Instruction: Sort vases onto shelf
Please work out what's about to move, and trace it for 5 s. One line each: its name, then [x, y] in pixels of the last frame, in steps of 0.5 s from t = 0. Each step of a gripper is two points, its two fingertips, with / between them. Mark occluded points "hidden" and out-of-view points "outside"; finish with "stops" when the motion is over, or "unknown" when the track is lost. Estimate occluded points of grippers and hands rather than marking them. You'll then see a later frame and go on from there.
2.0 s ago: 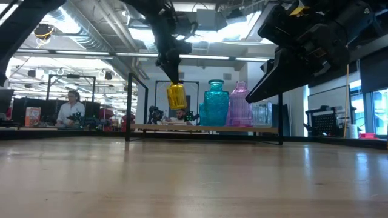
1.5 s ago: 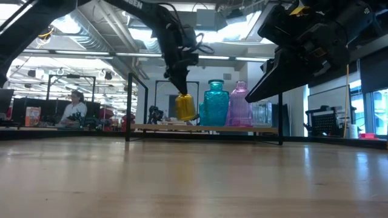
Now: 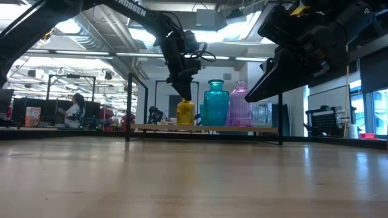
robot's left gripper: [188, 100]/[191, 100] [194, 97]/[197, 97] [191, 95]/[194, 95] [181, 94]/[183, 94] [172, 102]/[174, 103] [174, 104]/[175, 105] [180, 105]/[181, 106] [174, 94]/[175, 95] [170, 55]/[169, 53] [156, 33]/[152, 29] [153, 38]/[148, 34]
robot's right gripper: [250, 100]/[247, 101] [249, 100]/[246, 101] [250, 100]/[246, 101] [250, 101]/[247, 101] [250, 101]/[247, 102] [250, 101]/[247, 102] [250, 101]/[247, 102] [250, 101]/[247, 102] [251, 101]/[247, 102] [249, 94]/[245, 95] [314, 53]/[310, 60]

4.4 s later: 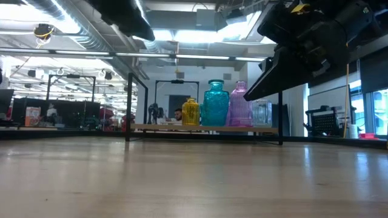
tall ribbed yellow vase: hidden hidden hidden hidden hidden hidden [386, 125] [381, 124] [358, 122] [300, 118] [236, 88]
robot's left gripper: [155, 39]/[152, 35] [153, 38]/[147, 34] [154, 38]/[149, 34] [154, 38]/[149, 34] [154, 40]/[149, 37] [156, 56]/[150, 55] [155, 56]/[150, 55] [157, 53]/[152, 52] [157, 54]/[152, 52] [157, 54]/[152, 52] [147, 59]/[139, 57]
robot's right gripper: [249, 98]/[246, 99] [298, 56]/[293, 64] [376, 61]/[377, 64] outside outside outside outside [384, 102]/[384, 101] [364, 101]/[364, 101] [307, 92]/[307, 92] [238, 63]/[238, 63]

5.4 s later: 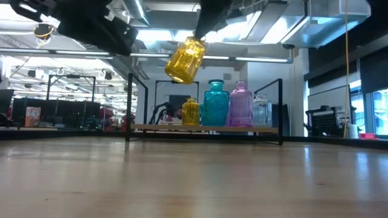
tall ribbed yellow vase: [186, 59] [186, 76] [187, 92] [189, 104] [190, 107] stops
robot's left gripper: [128, 54]/[116, 50] [115, 53]/[104, 49] stops
robot's right gripper: [198, 39]/[198, 39] [194, 64]/[194, 64] [195, 83]/[195, 83] [193, 89]/[193, 89] [195, 93]/[195, 93] [196, 94]/[196, 94] [196, 94]/[196, 94] [195, 94]/[196, 93] [197, 94]/[198, 93] [194, 93]/[196, 92] [191, 93]/[194, 91]

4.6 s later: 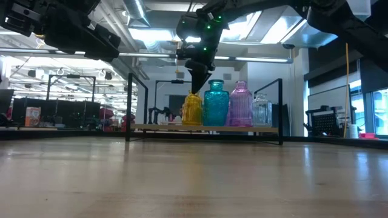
robot's left gripper: [117, 54]/[106, 49] [117, 54]/[106, 49] [117, 53]/[106, 49] [133, 51]/[126, 48] [137, 46]/[132, 43] [147, 35]/[141, 27] outside outside outside stops
robot's right gripper: [194, 94]/[196, 92] [191, 93]/[194, 91] [193, 82]/[195, 81] [219, 51]/[220, 51] [266, 42]/[264, 43] [276, 65]/[271, 68] outside/[268, 10] outside outside/[274, 8] outside/[276, 16] [301, 1]/[277, 18]

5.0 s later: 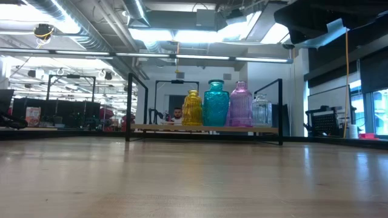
wide studded yellow vase: hidden hidden hidden hidden hidden hidden hidden hidden hidden [115, 115] [123, 118]
robot's left gripper: outside outside outside outside outside outside outside outside [74, 59]/[71, 55] [112, 91]/[110, 89] [127, 96]/[126, 90]
robot's right gripper: [301, 1]/[277, 18] [302, 5]/[278, 21] [302, 7]/[278, 23] [304, 12]/[280, 28] [304, 12]/[280, 28] [304, 13]/[280, 28] [303, 13]/[279, 28] [290, 39]/[271, 48] [283, 44]/[268, 53] [283, 45]/[268, 54] [285, 52]/[270, 59]

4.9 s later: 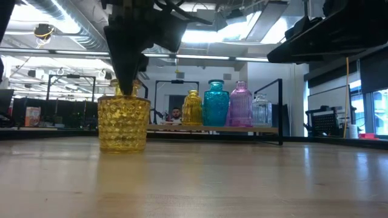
wide studded yellow vase: [124, 117] [122, 118] [130, 119] [130, 119] [130, 119] [130, 119] [131, 119] [132, 119] [133, 119] stops
robot's left gripper: [126, 95]/[125, 90] [125, 97]/[124, 92] [138, 84]/[138, 80] [137, 47]/[136, 45] [104, 25]/[103, 23] [121, 25]/[120, 22] [120, 58]/[122, 56] [132, 85]/[137, 83] [138, 82]/[142, 79] [135, 97]/[139, 95] [141, 93]/[144, 91]
robot's right gripper: [285, 52]/[270, 59] [285, 52]/[270, 59] [285, 52]/[270, 59] [286, 52]/[270, 59] [286, 55]/[271, 62] [287, 57]/[271, 63] [295, 59]/[277, 67] [293, 62]/[276, 69] stops

